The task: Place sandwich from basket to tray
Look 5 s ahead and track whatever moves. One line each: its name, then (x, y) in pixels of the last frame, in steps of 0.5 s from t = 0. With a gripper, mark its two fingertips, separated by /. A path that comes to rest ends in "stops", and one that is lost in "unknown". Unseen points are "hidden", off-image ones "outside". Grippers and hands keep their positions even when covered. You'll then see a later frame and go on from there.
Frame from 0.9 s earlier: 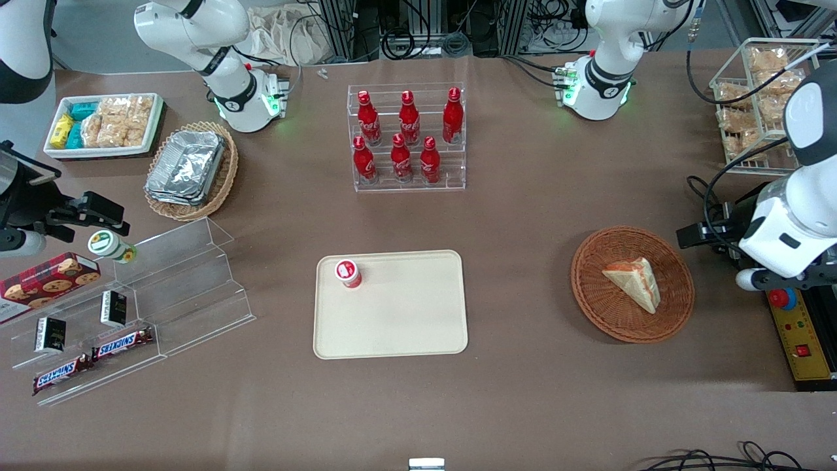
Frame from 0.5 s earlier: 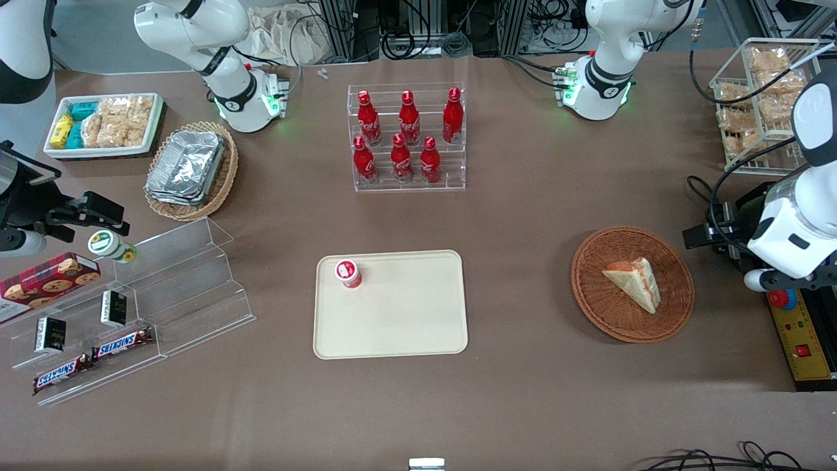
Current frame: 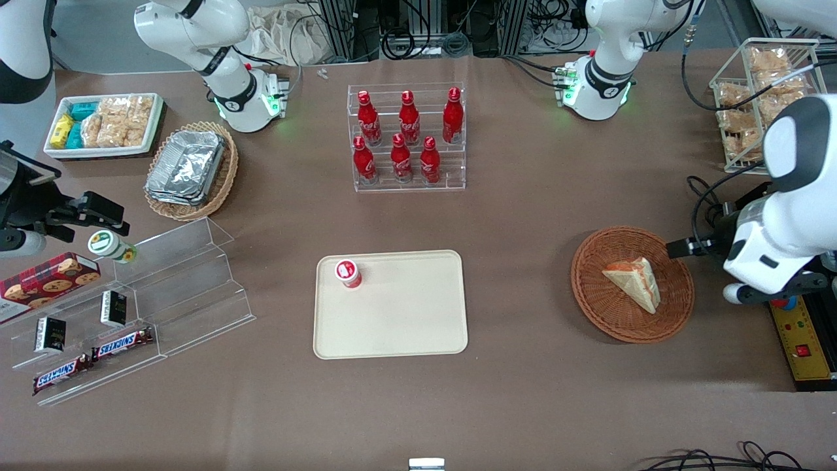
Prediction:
triangular sandwich: (634, 283) (634, 283) (634, 283) (634, 283) (636, 283) (656, 268) (608, 266) (543, 267) (484, 271) (452, 285) (448, 288)
gripper: (671, 254)/(717, 245) (640, 273)/(673, 250) (625, 277)/(653, 255) (622, 277)/(648, 256) (626, 276)/(637, 267) (646, 260)/(652, 256) (675, 230)/(683, 227) (562, 218)/(570, 218) (480, 247)/(486, 247) (454, 265)/(460, 266) (445, 273)/(451, 273)

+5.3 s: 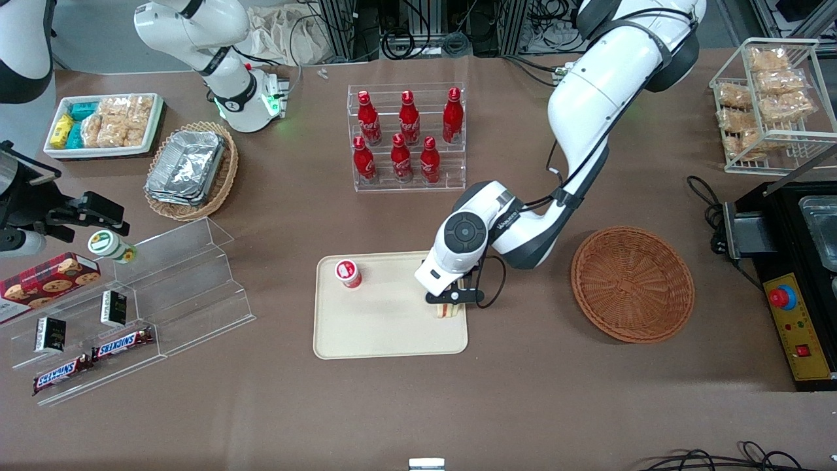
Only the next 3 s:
gripper: (443, 274)/(450, 274) (432, 276)/(460, 274) (440, 281)/(478, 277) (509, 287)/(553, 277) (580, 261)/(625, 249) (624, 252)/(672, 243) (701, 236)/(753, 232)

